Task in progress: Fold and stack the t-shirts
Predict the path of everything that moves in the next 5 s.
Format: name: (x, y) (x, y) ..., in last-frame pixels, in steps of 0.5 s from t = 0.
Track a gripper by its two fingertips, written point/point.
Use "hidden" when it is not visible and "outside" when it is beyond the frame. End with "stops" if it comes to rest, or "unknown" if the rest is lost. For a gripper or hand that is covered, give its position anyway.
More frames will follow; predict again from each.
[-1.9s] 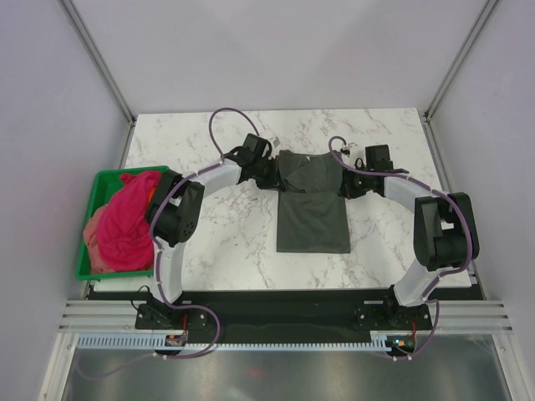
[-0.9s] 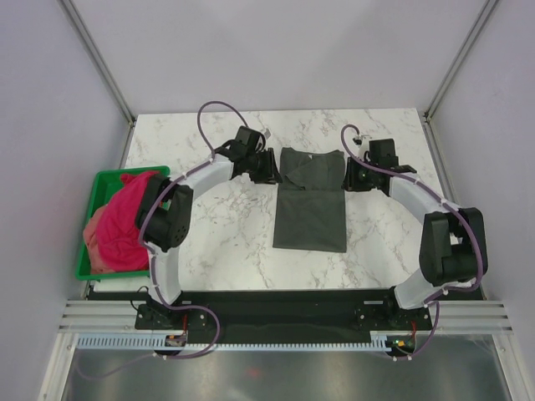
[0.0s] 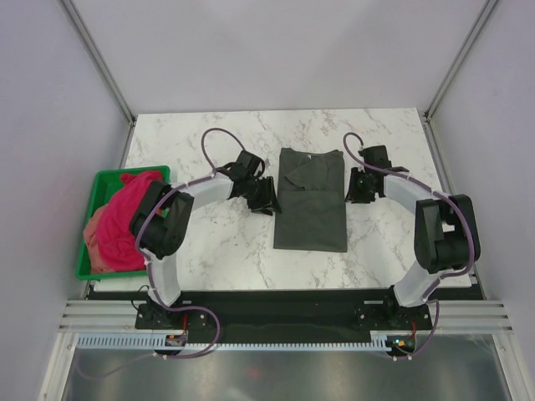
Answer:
dark gray t-shirt: (311, 200) (311, 200) (311, 200) (311, 200) (311, 203) (312, 209) (312, 211) (312, 211) (312, 221) (311, 212) (308, 197)
robot's left gripper: (273, 213)/(281, 211) (265, 237)/(276, 235) (269, 246)/(279, 242) (273, 245)/(279, 242) (275, 245)/(275, 245) (271, 257)/(278, 255) (276, 262)/(279, 261) (276, 261)/(276, 261) (281, 271)/(281, 271) (282, 245)/(282, 245) (277, 185)/(277, 185)
robot's right gripper: (346, 200)/(350, 201) (351, 229)/(361, 235) (341, 247)/(351, 255) (345, 248)/(346, 249) (346, 250)/(346, 250) (348, 256)/(348, 256) (347, 260)/(347, 260) (349, 257)/(349, 257) (354, 257)/(354, 257) (357, 241)/(357, 241) (344, 184)/(344, 184)

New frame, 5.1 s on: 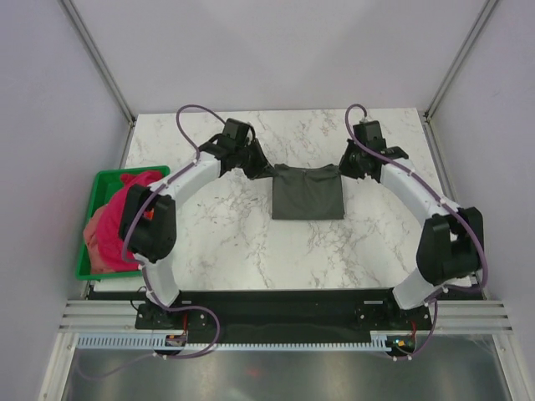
dark gray t-shirt: (308, 193) (306, 176) (307, 168) (308, 154) (308, 154) (308, 154) (308, 158) (303, 179) stops
robot's left gripper: (277, 174)/(277, 174) (283, 151)/(283, 151) (283, 148)/(283, 148) (290, 119)/(290, 119) (272, 133)/(276, 130) (269, 163)/(275, 160) (277, 167)/(277, 167) (268, 201)/(271, 199) (272, 167)/(278, 162) (277, 162)/(280, 160) (275, 151)/(279, 147)
robot's right gripper: (339, 171)/(339, 171) (339, 160)/(339, 160) (343, 151)/(343, 151) (344, 136)/(344, 136) (349, 140)/(357, 145) (336, 165)/(346, 170) (330, 178)/(332, 179) (336, 203)/(337, 204) (334, 182)/(345, 186) (334, 175)/(337, 176) (332, 171)/(340, 174)

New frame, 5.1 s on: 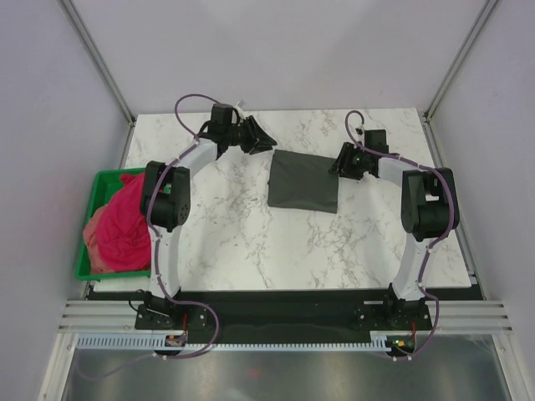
dark gray t-shirt: (303, 181) (303, 181) (305, 181) (305, 183) (305, 183) (304, 183) (304, 183) (304, 183) (316, 177) (345, 163) (386, 144)
robot's left gripper: (272, 148)/(276, 144) (268, 181)/(274, 177) (274, 187)/(274, 187) (269, 187)/(273, 184) (277, 153)/(279, 151) (276, 157)/(278, 155) (266, 154)/(270, 151) (251, 190)/(255, 188) (246, 206)/(251, 203) stops
robot's right gripper: (331, 171)/(340, 174) (331, 172)/(341, 175) (332, 181)/(342, 185) (331, 181)/(339, 183) (332, 185)/(340, 186) (335, 183)/(343, 185) (335, 174)/(348, 177) (332, 181)/(343, 182) (339, 173)/(339, 173) (378, 154)/(378, 154) (418, 141)/(418, 141)

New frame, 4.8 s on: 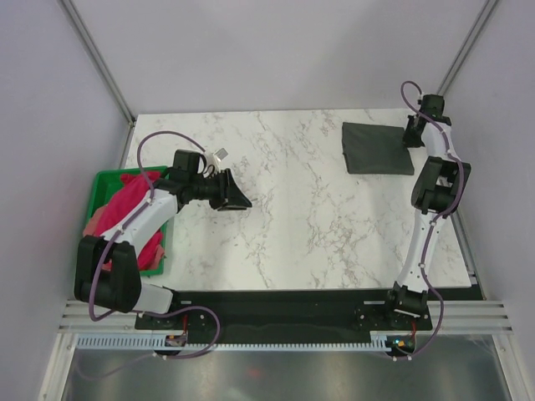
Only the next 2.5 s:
dark gray t-shirt: (378, 149) (392, 140) stops
robot's left gripper: (246, 206)/(251, 204) (246, 207)/(251, 205) (245, 207)/(250, 205) (243, 195)/(248, 193) (237, 161)/(250, 161) (234, 183)/(249, 182)
robot's right gripper: (406, 145)/(406, 145) (419, 135)/(419, 135) (421, 133)/(421, 133) (421, 131)/(437, 140) (404, 129)/(428, 144) (354, 186)/(375, 195)

